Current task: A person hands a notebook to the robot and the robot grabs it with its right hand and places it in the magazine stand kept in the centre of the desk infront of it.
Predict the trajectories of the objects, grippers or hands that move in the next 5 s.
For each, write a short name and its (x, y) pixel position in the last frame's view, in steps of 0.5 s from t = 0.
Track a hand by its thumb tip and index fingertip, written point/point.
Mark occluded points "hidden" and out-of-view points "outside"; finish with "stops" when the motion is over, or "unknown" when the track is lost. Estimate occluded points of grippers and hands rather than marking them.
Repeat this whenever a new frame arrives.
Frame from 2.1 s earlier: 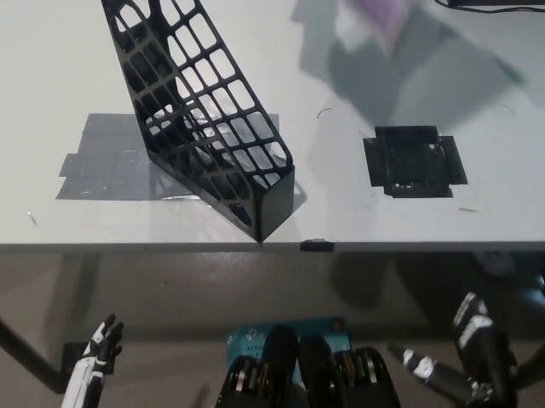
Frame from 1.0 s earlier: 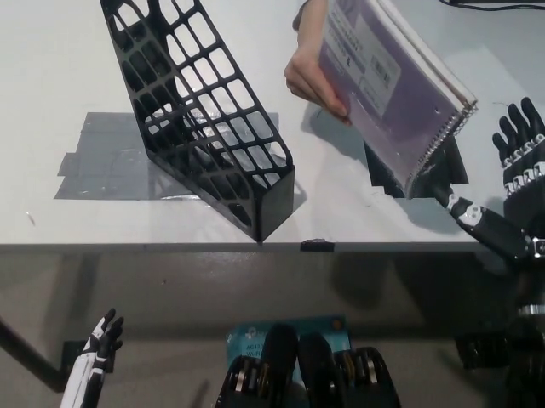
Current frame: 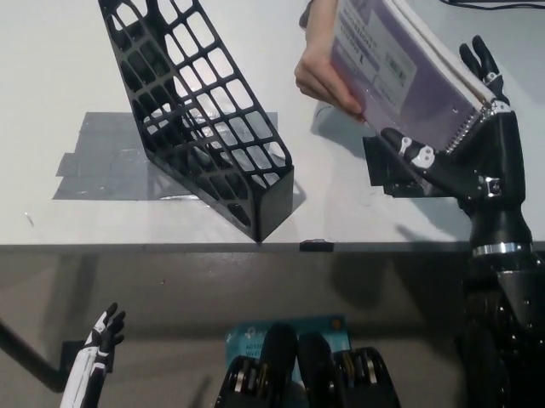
purple spiral notebook: (404, 76) (395, 69) (385, 79) (364, 92) (371, 78) (379, 37) (358, 9) (319, 13) (272, 23) (247, 31) (230, 36)
left robot hand: (123, 324)/(116, 303) (124, 320)/(117, 300) (124, 315)/(117, 294) (124, 305)/(116, 285) (123, 302)/(116, 282) (123, 299)/(116, 279) (124, 295)/(116, 274) (125, 292)/(117, 271) (125, 289)/(117, 269) (127, 281)/(119, 262) (129, 276)/(121, 257)
right robot hand: (381, 133)/(477, 37) (366, 105)/(459, 7) (350, 114)/(431, 27) (341, 113)/(403, 75) (367, 89)/(424, 61) (411, 33)/(459, 23) (410, 0)/(454, 0) (364, 0)/(407, 0) (303, 0)/(348, 0) (272, 0)/(315, 0) (250, 0)/(294, 0)
human hand: (356, 79)/(362, 112) (346, 75)/(352, 107) (330, 76)/(336, 107) (315, 83)/(326, 115) (300, 83)/(310, 117) outside outside outside outside outside outside

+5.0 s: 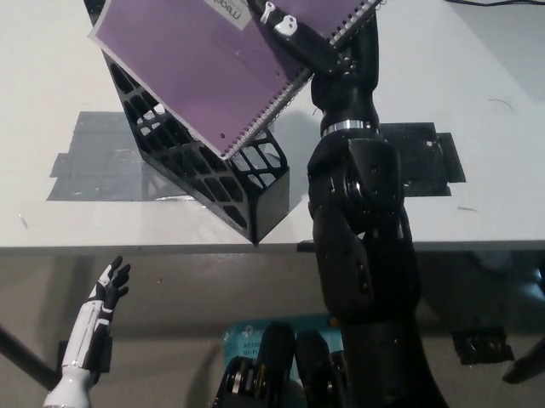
purple spiral notebook: (230, 36) (249, 15) (295, 0) (272, 0) (255, 4) (254, 7) (250, 30) (223, 66) (192, 107) (183, 111) (186, 109)
left robot hand: (129, 276)/(121, 257) (129, 276)/(121, 257) (129, 275)/(121, 256) (129, 275)/(122, 254) (129, 273)/(122, 253) (129, 272)/(122, 252) (129, 268)/(122, 249) (129, 267)/(122, 248) (129, 266)/(122, 246) (132, 259)/(122, 241) (138, 251)/(118, 234)
right robot hand: (250, 0)/(294, 0) (278, 0)/(322, 0) (349, 0)/(392, 0) (324, 0)/(366, 0) (281, 0)/(325, 0) (276, 0)/(321, 0) (264, 7)/(306, 2) (221, 39)/(261, 10) (189, 56)/(236, 3) (187, 41)/(270, 0) (296, 41)/(405, 0)

